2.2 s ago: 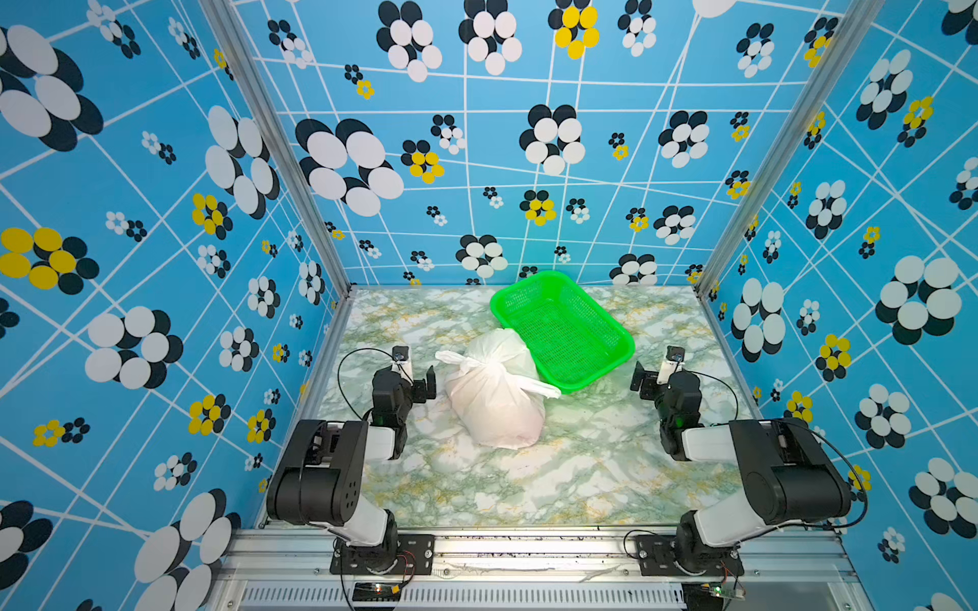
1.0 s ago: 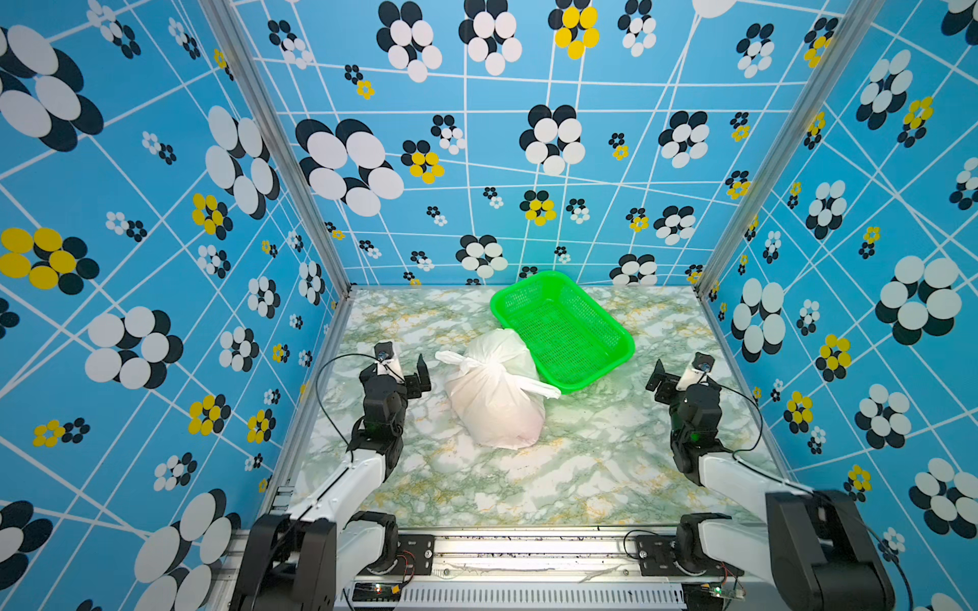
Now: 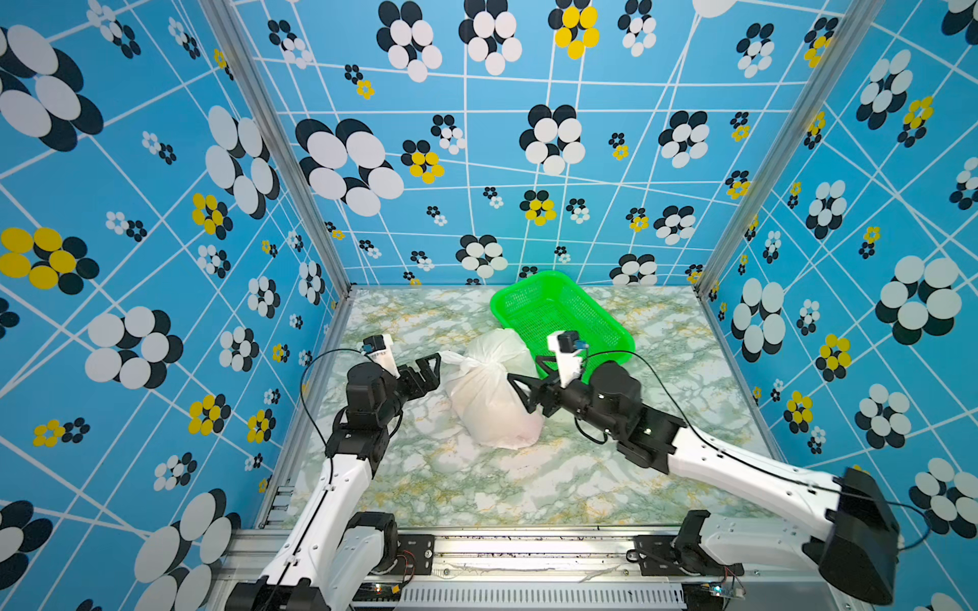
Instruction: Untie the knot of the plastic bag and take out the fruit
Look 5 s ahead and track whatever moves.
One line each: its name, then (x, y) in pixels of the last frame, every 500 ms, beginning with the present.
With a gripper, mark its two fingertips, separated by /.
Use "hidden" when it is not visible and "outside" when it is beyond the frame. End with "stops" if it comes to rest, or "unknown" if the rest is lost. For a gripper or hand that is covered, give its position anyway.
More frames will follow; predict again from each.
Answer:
white plastic bag: (497, 393) (497, 393) (494, 405) (493, 420) (497, 433) (498, 435) (499, 436) (492, 434) (459, 415) stops
robot's left gripper: (408, 366)/(439, 356) (412, 376)/(444, 365) (407, 382)/(440, 371) (425, 376)/(453, 373) (467, 386)/(490, 394) (477, 396)/(492, 398) (470, 401)/(494, 404) (488, 403)/(490, 404) (412, 364)/(413, 363) (386, 390)/(387, 390) (374, 394)/(402, 381)
robot's right gripper: (506, 377)/(533, 360) (474, 392)/(503, 374) (482, 389)/(487, 386) (500, 432)/(501, 432) (518, 440)/(518, 439) (506, 434)/(507, 433) (501, 438)/(502, 436) (496, 440)/(497, 438) (502, 423)/(502, 423) (530, 405)/(531, 405) (522, 405)/(548, 389)

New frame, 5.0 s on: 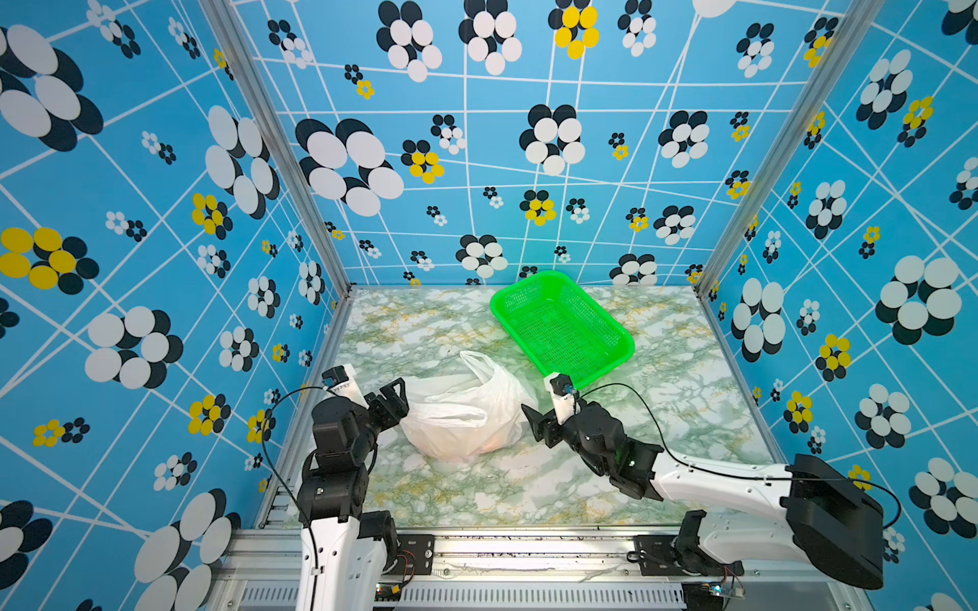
robot's left gripper: (374, 394)/(402, 381) (387, 395)/(420, 394) (422, 406)/(453, 416) (428, 406)/(465, 423) (447, 407)/(482, 438) (444, 393)/(479, 423) (457, 376)/(463, 380) (427, 374)/(460, 397) (458, 392)/(486, 426) (458, 378)/(465, 385) (448, 368)/(449, 369)
robot's right gripper: (522, 406)/(548, 389) (492, 366)/(529, 351) (480, 363)/(509, 356) (489, 360)/(490, 360) (508, 359)/(508, 359) (510, 367)/(510, 367) (508, 385)/(508, 385) (518, 382)/(519, 382) (518, 382)/(519, 382) (517, 383)/(518, 383) (522, 396)/(538, 390)

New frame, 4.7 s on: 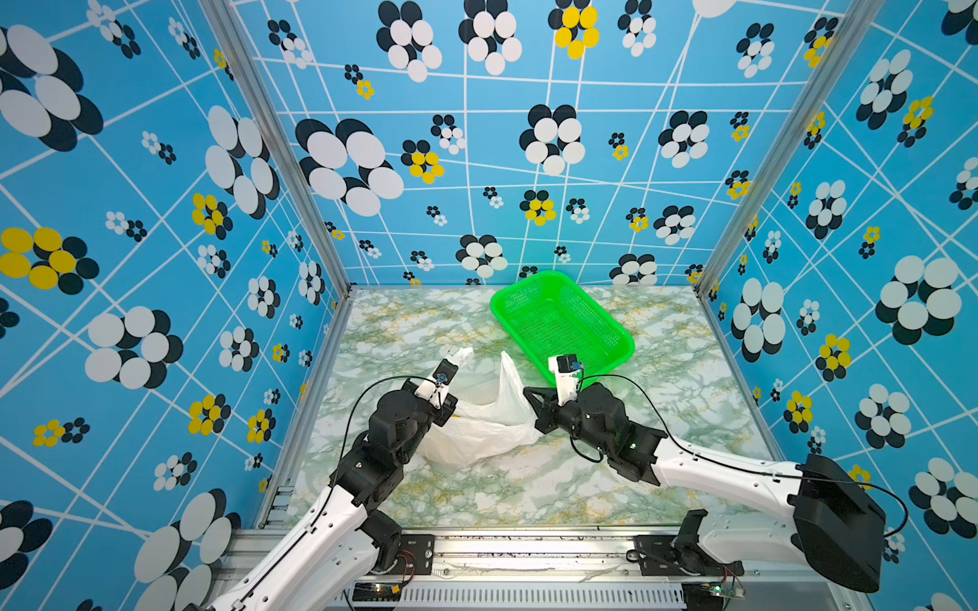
white plastic bag: (478, 419) (475, 412) (474, 407) (465, 391) (434, 360) (429, 370) (429, 381) (424, 381) (420, 383) (417, 389) (417, 391)
round yellow fruit: hidden (494, 423) (494, 420) hidden hidden (446, 367) stops
long orange-yellow mango: hidden (469, 429) (468, 432) hidden hidden (432, 396) stops
long yellow fruit: hidden (461, 419) (460, 419) hidden hidden (419, 394) stops
robot's left gripper: (447, 368)/(448, 369) (447, 368)/(448, 369) (445, 368)/(446, 369) (404, 341)/(405, 341) (362, 321)/(363, 321) (353, 374)/(383, 372) (335, 369)/(386, 372) (355, 332)/(390, 330) (352, 313)/(392, 291) (364, 345)/(404, 329) (378, 352)/(418, 342)
robot's right gripper: (524, 392)/(525, 391) (510, 387)/(536, 375) (499, 379)/(519, 371) (492, 316)/(492, 316) (459, 264)/(459, 264) (462, 313)/(464, 312) (482, 327)/(505, 318) (471, 381)/(488, 369) (427, 381)/(447, 367) (438, 400)/(454, 388) (434, 400)/(450, 389)

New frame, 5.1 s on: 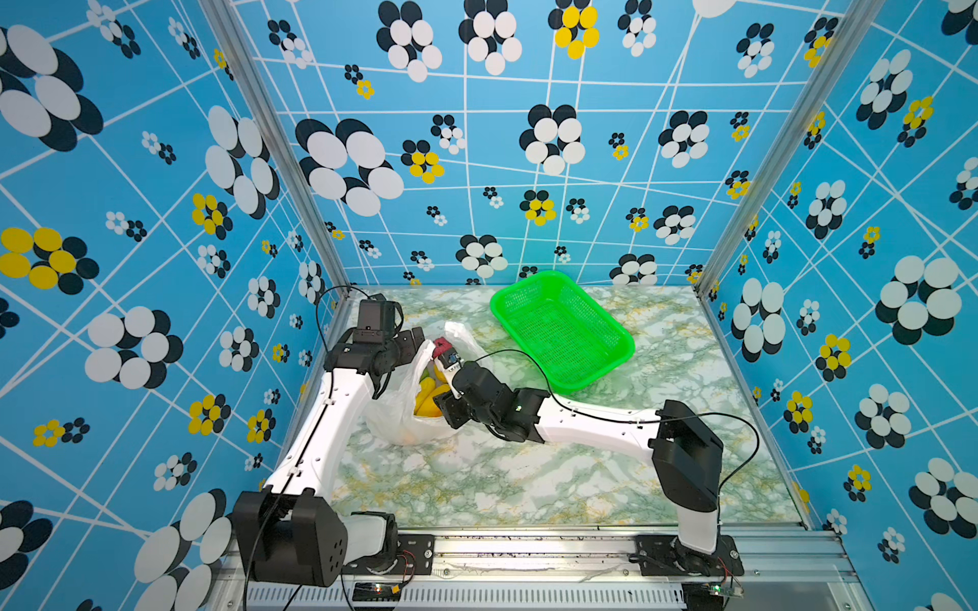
white plastic bag: (417, 391) (419, 391) (421, 395) (437, 376) (448, 379) (451, 386) (448, 400) (449, 403) (449, 403) (452, 406) (452, 411)
round yellow fruit: (443, 373) (443, 374) (446, 372) hidden (466, 373) (466, 373) hidden hidden hidden hidden hidden
long orange-yellow mango: (434, 402) (434, 402) (444, 399) hidden (462, 393) (454, 396) (451, 403) (452, 405) (451, 417) (452, 419) (454, 428)
long yellow fruit: (425, 391) (426, 391) hidden hidden (439, 384) (442, 387) (440, 391) (440, 393) (436, 405) (437, 406) (434, 416)
green fruit: (425, 371) hidden hidden hidden (446, 365) (443, 364) (438, 373) (436, 379) (432, 390) (431, 391) hidden
small orange fruit: hidden hidden (462, 402) hidden hidden hidden (481, 399) (481, 400) hidden hidden hidden
robot's left gripper: (380, 352)/(420, 342) (378, 358)/(420, 351) (404, 347)/(407, 346) (427, 281)/(428, 281) (418, 338)/(420, 338) (421, 352)/(422, 352) (417, 363)/(418, 363) (419, 368)/(420, 368) stops
robot's right gripper: (434, 400)/(450, 389) (432, 400)/(448, 390) (452, 423)/(467, 414) (455, 397)/(473, 390) (459, 411)/(485, 400) (434, 440)/(451, 418) (424, 485)/(437, 458) (446, 444)/(460, 421) (446, 422)/(462, 409) (461, 442)/(494, 423) (446, 470)/(472, 440)

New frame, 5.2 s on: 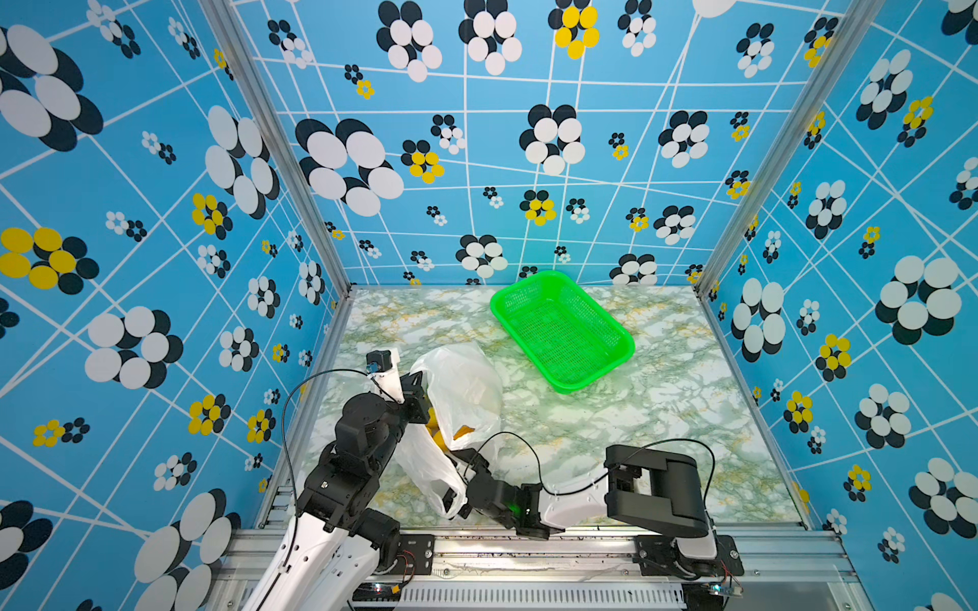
robot's right gripper: (426, 490)/(450, 454) (432, 466)/(463, 434) (478, 426)/(519, 413) (488, 415)/(531, 407) (497, 389)/(505, 386) (547, 398)/(547, 398) (499, 435)/(530, 417) (526, 477)/(531, 464) (466, 447)/(468, 445) (450, 428)/(474, 413) (451, 405)/(487, 392)

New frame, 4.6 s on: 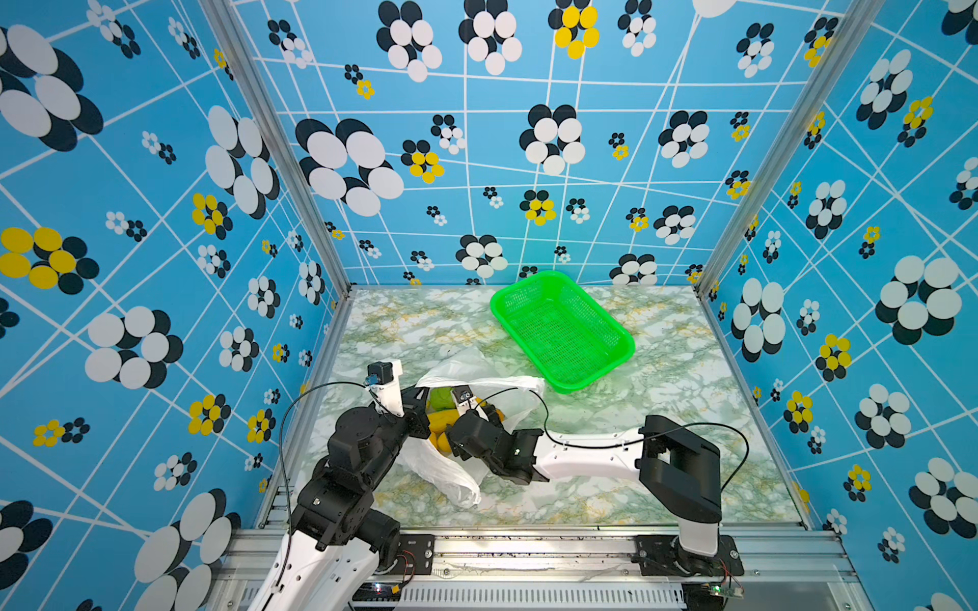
white plastic bag: (463, 420) (463, 419) (462, 416) (439, 376) (439, 354) (449, 370) (452, 376) stops
green plastic basket: (562, 330) (562, 330) (562, 330) (562, 330) (562, 330) (562, 330) (562, 330) (561, 331) (567, 336) (583, 346) (592, 352)
round yellow fruit: (471, 400) hidden hidden hidden hidden (460, 382) (535, 353) hidden hidden hidden hidden
long orange-yellow mango: (458, 435) (460, 434) hidden hidden hidden (448, 365) stops
long yellow fruit: (443, 419) (441, 422) hidden hidden (432, 360) (439, 356) hidden hidden hidden hidden hidden
green fruit: (440, 399) (439, 399) (441, 393) hidden (431, 330) hidden hidden hidden hidden hidden hidden
red apple: hidden hidden (465, 374) hidden (448, 339) (457, 344) hidden hidden hidden hidden hidden
small orange fruit: (494, 415) hidden hidden hidden hidden (474, 351) stops
robot's left gripper: (428, 383)/(429, 383) (429, 383)/(430, 383) (432, 373)/(433, 374) (411, 294)/(413, 294) (420, 308)/(421, 308) (430, 343)/(431, 344) (436, 351)/(437, 351) stops
robot's right gripper: (448, 426)/(476, 411) (453, 403)/(489, 391) (457, 396)/(477, 388) (437, 366)/(458, 357) (433, 363)/(454, 353) (445, 391)/(465, 374) (523, 352)/(545, 341) (593, 330)/(613, 333) (606, 343)/(626, 347) (633, 368)/(655, 375) (625, 368)/(646, 374)

